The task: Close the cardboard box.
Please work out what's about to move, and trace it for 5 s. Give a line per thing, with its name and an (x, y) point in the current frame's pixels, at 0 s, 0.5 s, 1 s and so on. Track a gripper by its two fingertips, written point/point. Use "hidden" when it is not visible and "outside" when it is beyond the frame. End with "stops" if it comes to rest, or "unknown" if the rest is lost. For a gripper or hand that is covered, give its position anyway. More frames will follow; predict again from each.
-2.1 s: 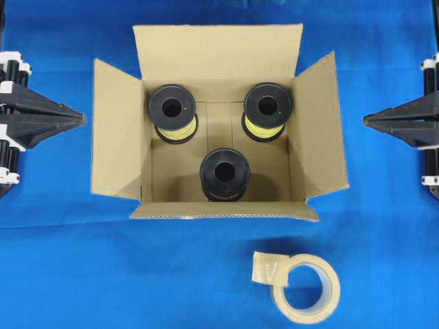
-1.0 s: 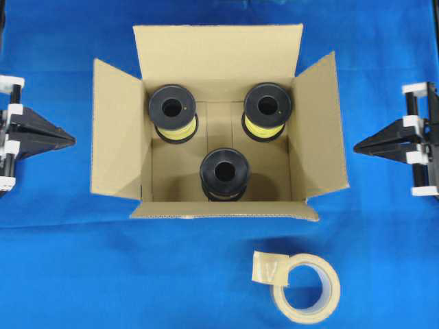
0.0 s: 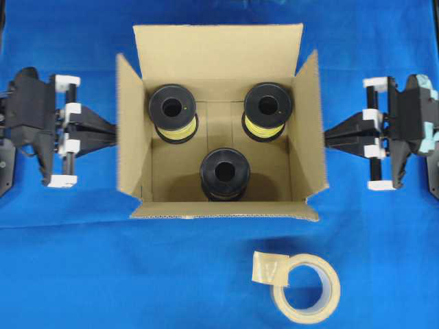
cardboard box: (221, 124) (222, 123) (222, 122) (222, 122) (222, 119) (222, 117) (222, 117) (222, 117) (221, 116) (221, 114) (220, 112)
robot's left gripper: (126, 137)/(126, 141) (167, 136)/(167, 139) (182, 136)/(182, 139) (204, 112)/(204, 115) (237, 74)/(237, 77) (244, 73)/(245, 76) (243, 75)/(243, 78) (239, 78)/(239, 81) (238, 78)/(238, 81) (238, 80)/(239, 82) (239, 84)/(239, 87)
robot's right gripper: (317, 145)/(317, 139) (275, 142)/(275, 137) (260, 143)/(260, 138) (259, 142)/(260, 137) (259, 142)/(260, 137) (259, 142)/(260, 137) (266, 135)/(266, 129) (304, 187)/(302, 180) (314, 262)/(311, 256) (304, 256)/(301, 250) (294, 172)/(293, 166)

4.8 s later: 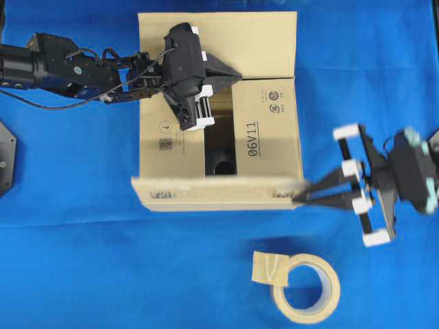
cardboard box: (220, 112) (220, 112) (220, 112) (220, 114) (220, 114) (220, 114) (220, 116) (220, 125) (221, 143) stops
robot's left gripper: (238, 81)/(239, 84) (239, 85)/(239, 88) (239, 85)/(239, 88) (238, 73)/(238, 76) outside outside (216, 1)/(216, 4) (218, 33)/(218, 36) (209, 89)/(209, 92) (201, 107)/(202, 109) (200, 107)/(200, 110)
robot's right gripper: (298, 208)/(297, 202) (288, 163)/(287, 158) (283, 166)/(283, 161) (282, 166)/(282, 161) (282, 166)/(282, 161) (282, 166)/(282, 161) (282, 166)/(282, 161) (281, 166)/(281, 161) (281, 166)/(281, 161) (281, 160)/(281, 155) (281, 145)/(281, 140)

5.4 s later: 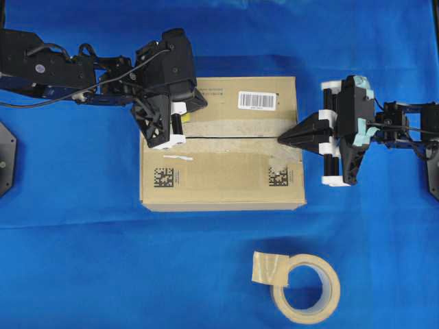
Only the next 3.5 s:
robot's left gripper: (200, 108)/(200, 111) (200, 111)/(200, 113) (185, 119)/(185, 122) (161, 128)/(161, 131) (157, 136)/(157, 139) stops

